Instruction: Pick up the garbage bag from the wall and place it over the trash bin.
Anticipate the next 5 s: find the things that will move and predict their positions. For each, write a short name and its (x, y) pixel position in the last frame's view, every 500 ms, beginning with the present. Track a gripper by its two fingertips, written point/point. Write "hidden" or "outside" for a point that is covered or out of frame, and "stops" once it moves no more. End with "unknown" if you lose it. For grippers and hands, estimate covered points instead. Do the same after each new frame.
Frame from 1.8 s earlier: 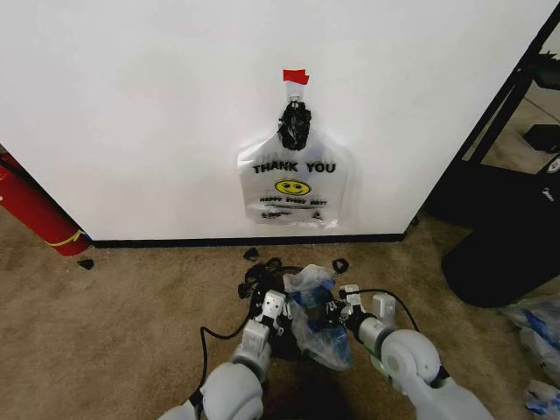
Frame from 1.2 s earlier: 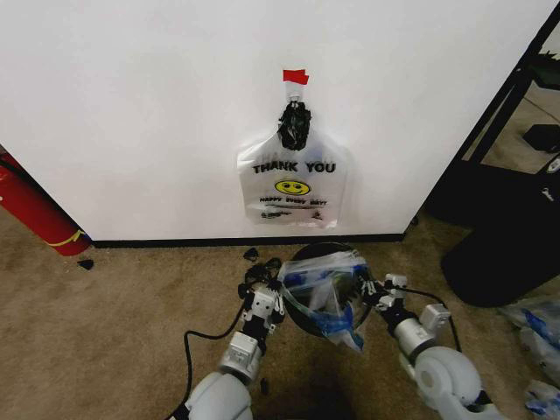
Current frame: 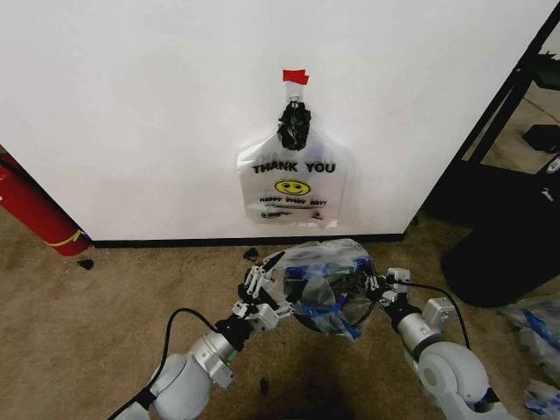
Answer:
red trash bin with black rim: (327, 286) (326, 286) (327, 283) (328, 281) (329, 280) (330, 280) (329, 280) (328, 280) (326, 279) (323, 278) (319, 276)
robot's left gripper: (283, 255)/(305, 281) (314, 273)/(325, 302) (308, 277)/(313, 296) (300, 270)/(305, 287) (300, 275)/(301, 275) (310, 282)/(310, 282) (273, 242)/(273, 242) (270, 261)/(270, 261) (236, 258)/(250, 262) (274, 312)/(308, 324) (281, 300)/(313, 318)
robot's right gripper: (360, 265)/(360, 265) (359, 266)/(359, 266) (357, 256)/(357, 257) (357, 252)/(357, 252) (358, 254)/(357, 254) (362, 256)/(362, 256) (353, 268)/(353, 268) (359, 264)/(358, 264) (357, 273)/(357, 272) (358, 272)/(358, 272) (355, 267)/(355, 267)

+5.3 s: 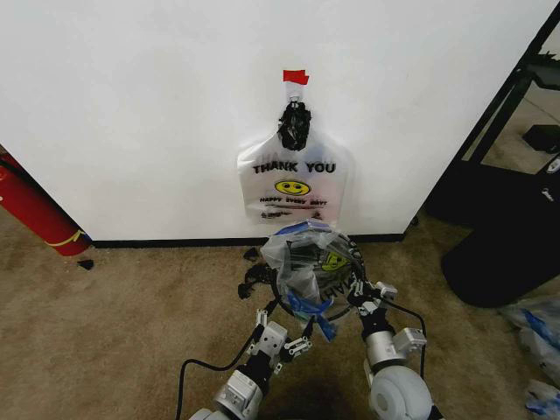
translucent plastic bag with smiley print and blue tape: (312, 272) (312, 271) (314, 273) (316, 274) (317, 275) (317, 276) (325, 269) (323, 267) (318, 267) (313, 268) (313, 269)
red trash bin with black rim: (317, 274) (315, 273) (317, 274) (320, 274) (321, 274) (321, 274) (329, 268) (327, 268) (323, 269) stops
robot's left gripper: (282, 299)/(312, 317) (292, 298)/(303, 305) (288, 300)/(288, 300) (269, 300)/(269, 300) (260, 287)/(260, 287) (263, 296)/(269, 301) (240, 284)/(258, 305) (262, 259)/(289, 273) (273, 261)/(285, 268) (272, 261)/(279, 264) (272, 261)/(272, 261)
robot's right gripper: (353, 265)/(353, 265) (353, 264)/(353, 264) (360, 262)/(360, 262) (364, 271)/(364, 271) (354, 278)/(354, 278) (353, 276)/(353, 276) (364, 262)/(363, 262) (364, 260)/(364, 260) (360, 263)/(360, 263) stops

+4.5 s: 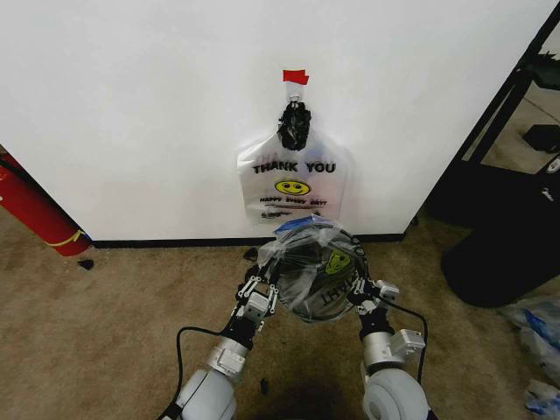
translucent plastic bag with smiley print and blue tape: (313, 268) (313, 269) (310, 274) (299, 284) (296, 280) (293, 277) (284, 281) (276, 285) (269, 288) (276, 286) (279, 284)
red trash bin with black rim: (318, 270) (319, 271) (317, 273) (304, 279) (304, 276) (301, 276) (292, 280) (284, 285) (279, 287) (285, 283) (288, 282)
robot's left gripper: (272, 261)/(279, 264) (272, 261)/(272, 261) (246, 267)/(246, 268) (230, 260)/(241, 263) (226, 248)/(260, 250) (295, 277)/(306, 279) (293, 270)/(293, 270) (282, 267)/(282, 267) (272, 260)/(273, 260) (292, 264)/(293, 264) (297, 264)/(297, 265)
robot's right gripper: (357, 262)/(357, 262) (359, 263)/(359, 263) (355, 263)/(355, 263) (340, 272)/(340, 272) (347, 272)/(347, 272) (336, 265)/(336, 265) (329, 266)/(329, 266) (321, 268)/(321, 268) (316, 273)/(316, 273) (323, 272)/(323, 272) (326, 270)/(326, 270)

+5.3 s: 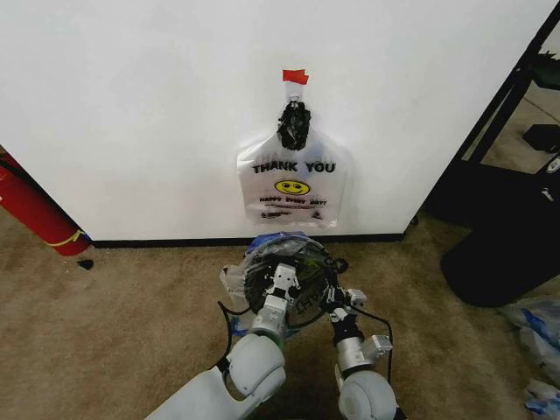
translucent plastic bag with smiley print and blue tape: (280, 282) (273, 285) (265, 285) (269, 283) (263, 280) (262, 286) (265, 286) (273, 279) (274, 272) (265, 281) (258, 286)
red trash bin with black rim: (289, 281) (282, 284) (275, 283) (277, 278) (269, 270) (263, 275) (266, 277) (275, 274) (278, 268) (267, 273) (260, 276)
robot's left gripper: (290, 259)/(290, 259) (281, 257)/(281, 257) (277, 262)/(277, 262) (275, 270)/(276, 270) (275, 282)/(275, 282) (260, 269)/(260, 269) (264, 262)/(264, 262) (273, 266)/(273, 266) (284, 275)/(284, 276) (274, 262)/(274, 262) (259, 255)/(259, 255)
robot's right gripper: (326, 270)/(325, 270) (318, 271)/(318, 271) (313, 269)/(313, 269) (315, 266)/(315, 266) (309, 264)/(309, 264) (306, 268)/(306, 268) (309, 268)/(309, 268) (313, 268)/(313, 268) (312, 265)/(312, 265) (307, 269)/(307, 269) (300, 272)/(300, 272)

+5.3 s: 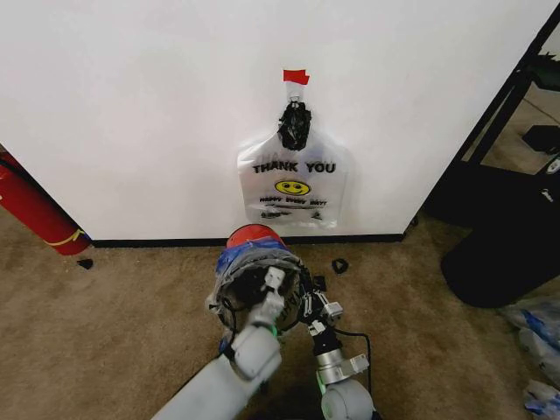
translucent plastic bag with smiley print and blue tape: (257, 287) (278, 271) (287, 267) (293, 264) (292, 265) (292, 266) (294, 267) (297, 266) (296, 267) (294, 268) (292, 279)
red trash bin with black rim: (259, 278) (281, 263) (290, 262) (297, 261) (297, 261) (298, 264) (303, 265) (307, 264) (304, 265) (302, 267) (296, 274)
robot's left gripper: (272, 260)/(272, 260) (290, 288)/(294, 290) (231, 285)/(255, 296) (241, 294)/(264, 301) (236, 299)/(240, 300) (234, 294)/(234, 294) (226, 293)/(233, 296) (239, 276)/(266, 290) (226, 244)/(262, 251) (213, 243)/(247, 249) (200, 230)/(233, 239)
robot's right gripper: (300, 273)/(300, 273) (319, 263)/(319, 263) (331, 260)/(331, 260) (334, 259)/(334, 259) (334, 257)/(334, 257) (331, 268)/(331, 267) (334, 268)/(334, 268) (338, 268)/(338, 268) (338, 268)/(338, 268) (335, 269)/(334, 269) (335, 274)/(335, 274)

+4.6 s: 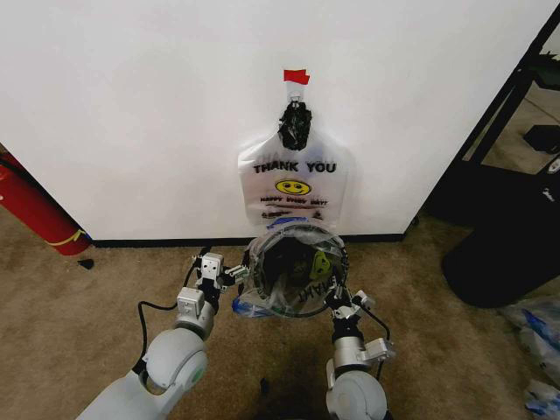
translucent plastic bag with smiley print and blue tape: (294, 269) (291, 281) (288, 294) (288, 299) (291, 295) (295, 290) (298, 286) (302, 282) (303, 280) (299, 282) (295, 284)
red trash bin with black rim: (301, 267) (295, 276) (289, 285) (286, 290) (290, 288) (293, 286) (299, 283) (304, 281) (306, 280) (302, 282) (299, 284)
robot's left gripper: (213, 245)/(247, 251) (203, 226)/(235, 236) (254, 244)/(275, 268) (244, 242)/(266, 264) (228, 235)/(252, 252) (212, 223)/(239, 239) (235, 277)/(265, 294) (225, 277)/(252, 294) (242, 283)/(266, 307) (237, 292)/(255, 324) (213, 283)/(233, 311)
robot's right gripper: (334, 269)/(334, 269) (335, 275)/(335, 275) (331, 276)/(331, 276) (323, 277)/(323, 277) (318, 279)/(318, 279) (339, 273)/(339, 273) (350, 271)/(350, 271) (352, 284)/(352, 284) (339, 284)/(339, 284) (334, 281)/(334, 281) (332, 287)/(332, 287)

